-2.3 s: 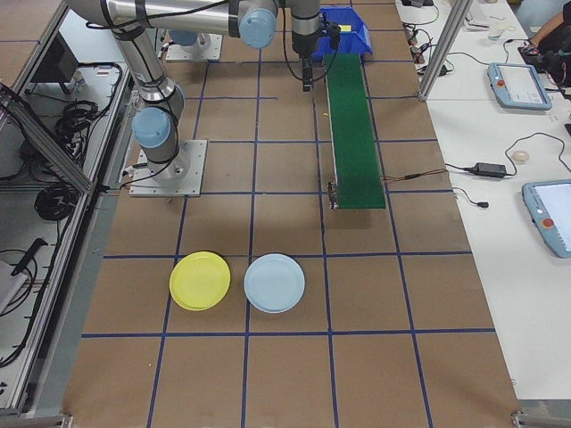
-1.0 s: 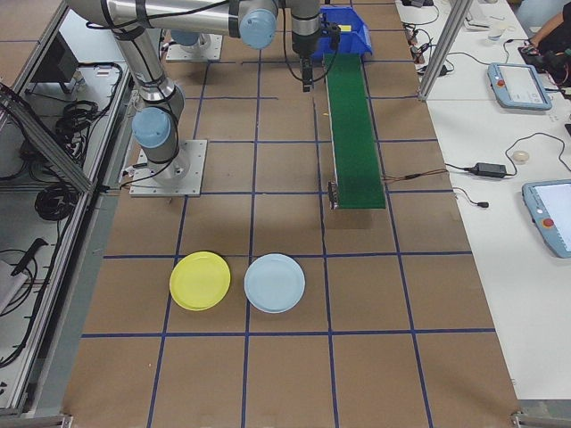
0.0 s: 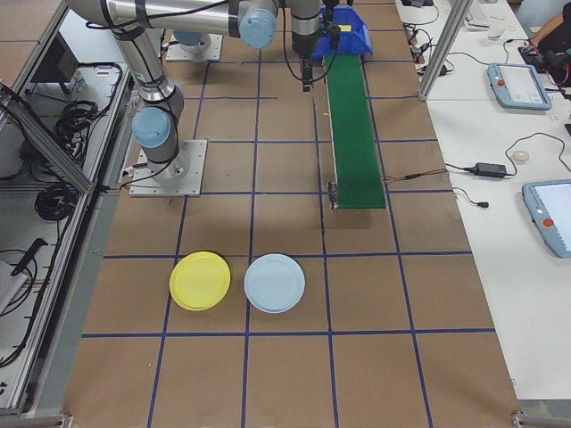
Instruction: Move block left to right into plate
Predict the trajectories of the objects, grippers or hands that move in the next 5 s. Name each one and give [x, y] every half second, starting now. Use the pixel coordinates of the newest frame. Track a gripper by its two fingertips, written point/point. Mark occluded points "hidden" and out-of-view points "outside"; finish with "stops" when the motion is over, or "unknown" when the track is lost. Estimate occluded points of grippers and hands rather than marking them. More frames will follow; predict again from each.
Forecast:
purple block: hidden hidden hidden [336, 9] [338, 24] [341, 38] [344, 53] hidden hidden hidden hidden
robot's left gripper: [328, 25]/[328, 36] [324, 36]/[324, 40] [328, 25]/[328, 29] outside/[339, 3] [346, 18]/[346, 23] [346, 40]/[346, 50] [347, 43]/[347, 55] [354, 18]/[356, 30] [354, 10]/[355, 22] [349, 18]/[349, 30] [346, 27]/[346, 37]
robot's right gripper: [304, 73]/[306, 91] [304, 73]/[306, 91] [304, 73]/[306, 91] [304, 73]/[306, 91] [305, 73]/[307, 91] [317, 76]/[321, 94] [350, 77]/[355, 98] [363, 80]/[364, 102] [365, 82]/[364, 105] [363, 84]/[360, 106] [359, 84]/[354, 106]

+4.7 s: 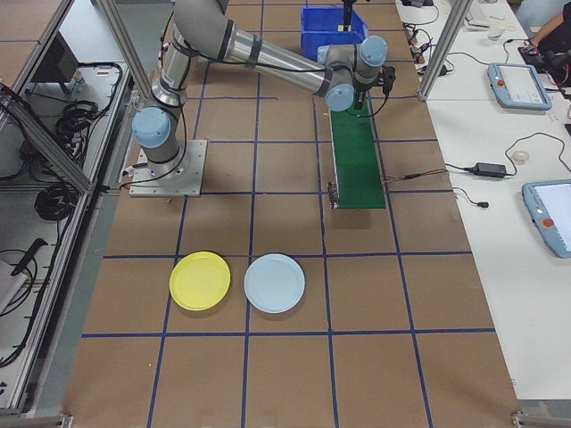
purple block: hidden hidden hidden hidden hidden [351, 106] [352, 110] [350, 137] [344, 172] [287, 237] [264, 269]
yellow block: [344, 31] [344, 31] [344, 28] [344, 19] [342, 13] [339, 10] [340, 25] [342, 39] [344, 53] [346, 59] [347, 65]
robot's left gripper: [347, 21]/[347, 32] [346, 31]/[346, 39] [345, 36]/[345, 41] [347, 23]/[347, 28] [342, 8]/[342, 13] [340, 8]/[340, 14] [339, 23]/[340, 28] [346, 44]/[347, 50] [346, 46]/[347, 58] [344, 23]/[345, 36] outside
robot's right gripper: [361, 84]/[358, 106] [358, 83]/[353, 105] [358, 83]/[353, 105] [357, 85]/[351, 106] [356, 85]/[351, 106] [356, 86]/[351, 107] [355, 106]/[353, 114] [366, 123]/[369, 129] [346, 176]/[352, 182] [287, 245]/[292, 256] [265, 259]/[274, 285]

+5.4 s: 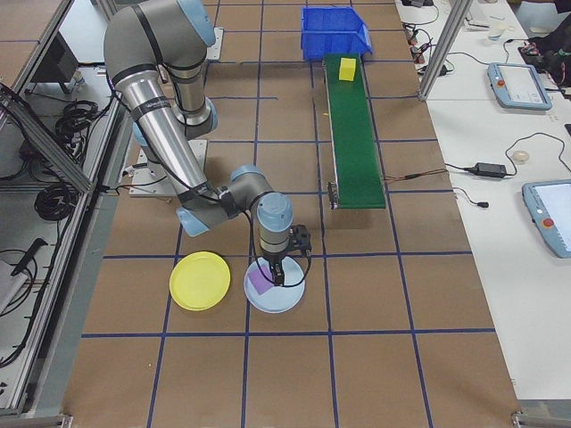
yellow block: [347, 70] [348, 75] [349, 80] [350, 86] [351, 91] [351, 96] [352, 102] [353, 109] [353, 114] [354, 120] [355, 126]
robot's right gripper: [271, 255]/[277, 282] [303, 205]/[310, 229] [327, 132]/[331, 152] [319, 82]/[322, 100] [316, 79]/[318, 97] [316, 79]/[318, 97] [324, 81]/[327, 100] [351, 88]/[355, 107] [365, 107]/[368, 128] [363, 111]/[363, 133] [362, 112]/[361, 134]

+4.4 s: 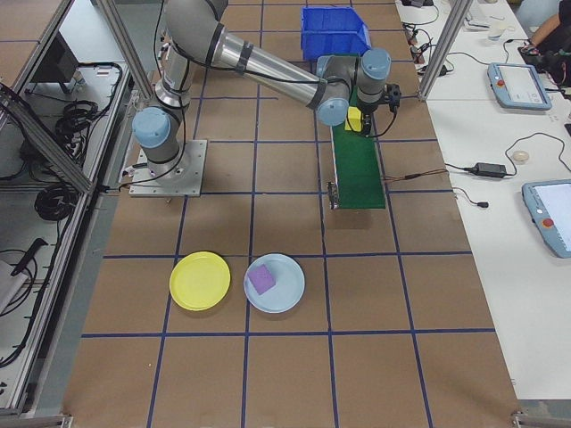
yellow block: [354, 119] [355, 125] [356, 130] [350, 152] [340, 180] [270, 223] [203, 265] stops
robot's right gripper: [364, 111]/[364, 132] [363, 112]/[362, 134] [358, 124]/[358, 133] [361, 139]/[363, 145] [340, 176]/[344, 183] [273, 230]/[275, 239] [212, 256]/[211, 267] [209, 253]/[206, 282] [223, 245]/[222, 275] [286, 193]/[290, 219] [315, 118]/[319, 140]

